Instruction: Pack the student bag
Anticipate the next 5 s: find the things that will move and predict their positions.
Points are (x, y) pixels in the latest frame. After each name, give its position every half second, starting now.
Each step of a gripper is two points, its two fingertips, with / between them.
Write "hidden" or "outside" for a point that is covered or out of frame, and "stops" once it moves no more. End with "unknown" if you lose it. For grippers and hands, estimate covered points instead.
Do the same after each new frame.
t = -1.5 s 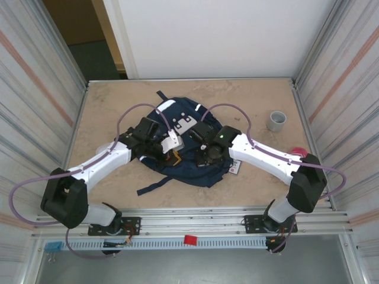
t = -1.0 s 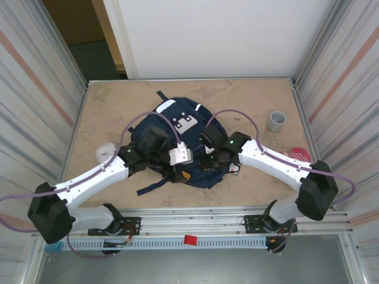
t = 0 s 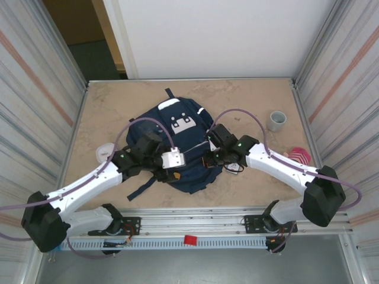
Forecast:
navy blue backpack: (176, 144) (173, 146) (171, 148) (169, 150) (169, 151) (167, 152) (165, 153) (163, 154) (166, 160) (169, 164) (168, 164)
robot's left gripper: (177, 156)/(180, 174) (192, 162)/(192, 163) (169, 166)/(169, 166) (166, 171)/(166, 171) (164, 175)/(164, 175) (163, 174)/(163, 175) (169, 160)/(171, 179) (181, 157)/(184, 172) (178, 164)/(178, 165) (173, 172)/(173, 172) (171, 172)/(171, 172)
robot's right gripper: (205, 161)/(205, 161) (208, 160)/(208, 160) (208, 156)/(208, 156) (207, 144)/(207, 144) (203, 138)/(203, 138) (196, 133)/(198, 132) (205, 135)/(215, 133) (210, 138)/(220, 136) (213, 143)/(226, 137) (204, 162)/(213, 148) (195, 172)/(198, 157)

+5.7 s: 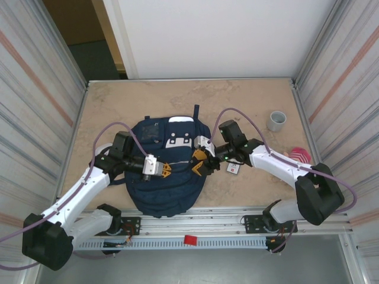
navy blue backpack: (168, 164) (168, 164) (167, 163) (167, 161) (168, 157) (169, 154) (171, 152) (174, 150) (176, 148) stops
robot's left gripper: (171, 171)/(171, 172) (171, 171)/(171, 172) (170, 166)/(170, 167) (171, 163)/(171, 164) (174, 157)/(174, 158) (174, 155)/(174, 155) (177, 151)/(178, 157) (166, 143)/(171, 159) (173, 155)/(173, 155) (177, 154)/(177, 154) (176, 156)/(176, 157)
robot's right gripper: (192, 169)/(192, 159) (192, 163)/(192, 163) (190, 164)/(190, 163) (191, 161)/(191, 161) (191, 159)/(191, 159) (190, 160)/(190, 160) (185, 159)/(186, 159) (193, 152)/(193, 152) (196, 149)/(196, 149) (185, 151)/(189, 152) (190, 141)/(196, 145)

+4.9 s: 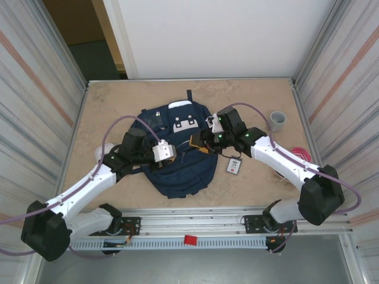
robot's left gripper: (175, 156)/(176, 156) (179, 157)/(181, 167) (172, 163)/(180, 165) (173, 164)/(184, 164) (178, 164)/(187, 164) (184, 163)/(185, 163) (164, 166)/(164, 166) (163, 166)/(164, 166) (163, 165)/(163, 165) (152, 158)/(153, 158) (147, 139)/(161, 148)
robot's right gripper: (190, 142)/(196, 146) (194, 140)/(194, 141) (192, 142)/(192, 142) (191, 143)/(192, 143) (190, 143)/(190, 144) (191, 144)/(191, 144) (203, 137)/(204, 137) (197, 131)/(207, 125) (183, 160)/(184, 146) (183, 150)/(183, 149) (182, 147)/(182, 147)

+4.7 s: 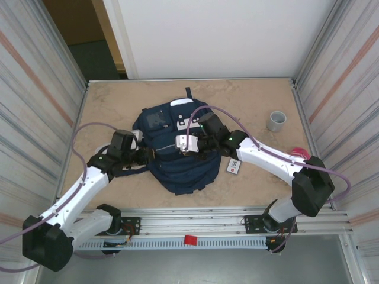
small white card box: (234, 166) (234, 166) (234, 166) (234, 166) (234, 166) (234, 166) (235, 166) (229, 149) (208, 140) (186, 146) (187, 144)
robot's left gripper: (146, 154)/(153, 154) (159, 138)/(168, 155) (174, 141)/(175, 142) (169, 134)/(169, 135) (167, 132)/(168, 133) (167, 132)/(168, 133) (166, 132)/(167, 133) (167, 132)/(168, 133) (168, 132)/(169, 133) stops
robot's right gripper: (182, 149)/(182, 148) (182, 147)/(182, 147) (183, 143)/(183, 139) (214, 140)/(227, 138) (232, 166)/(249, 170) (224, 162)/(240, 166) (230, 165)/(240, 168) (228, 155)/(239, 158) (205, 145)/(214, 137) (187, 153)/(190, 140) (188, 148)/(192, 132)

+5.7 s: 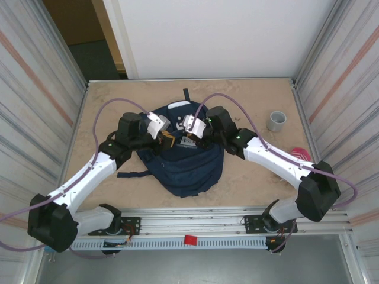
navy blue backpack: (181, 147) (185, 147) (191, 148) (192, 148) (192, 148) (192, 149) (191, 149) (191, 149) (191, 149) (189, 150) (196, 147)
small white card box: (188, 142) (191, 143) (201, 143) (202, 143) (203, 144) hidden hidden hidden hidden hidden hidden
robot's left gripper: (174, 137)/(176, 139) (161, 138)/(170, 148) (160, 146)/(169, 155) (173, 155)/(177, 163) (177, 160)/(177, 160) (177, 162)/(178, 162) (176, 164)/(176, 164) (175, 166)/(176, 166) (176, 167)/(177, 168) (186, 172)/(187, 173) (184, 156)/(189, 171)
robot's right gripper: (188, 131)/(188, 131) (197, 134)/(197, 133) (204, 131)/(204, 130) (203, 131)/(203, 130) (203, 129)/(203, 128) (201, 133)/(206, 124) (206, 156)/(216, 159) (193, 154)/(199, 161) (194, 155)/(194, 155) (191, 154)/(191, 154) (201, 150)/(202, 150)

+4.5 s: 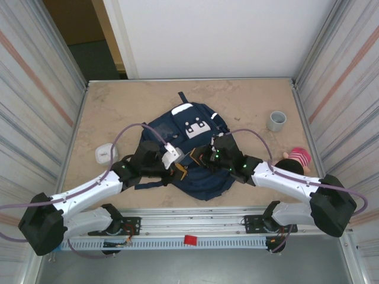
navy blue backpack: (189, 150) (196, 147) (198, 146) (198, 146) (198, 146) (198, 146) (198, 146) (198, 146) (197, 147) (195, 149) (189, 152)
robot's left gripper: (186, 172)/(187, 174) (184, 156)/(188, 171) (187, 154)/(190, 173) (192, 154)/(193, 171) (197, 160)/(197, 162) (197, 160)/(197, 161) (197, 160)/(197, 161) (196, 158)/(196, 158) (180, 146)/(187, 155) (166, 165)/(176, 158) (160, 151)/(166, 144)
robot's right gripper: (191, 154)/(191, 154) (201, 150)/(202, 151) (204, 153)/(205, 153) (205, 152)/(206, 152) (208, 149)/(214, 150) (214, 166)/(221, 165) (208, 168)/(212, 167) (222, 158)/(223, 158) (219, 159)/(219, 158) (210, 163)/(211, 163) (190, 172)/(191, 172)

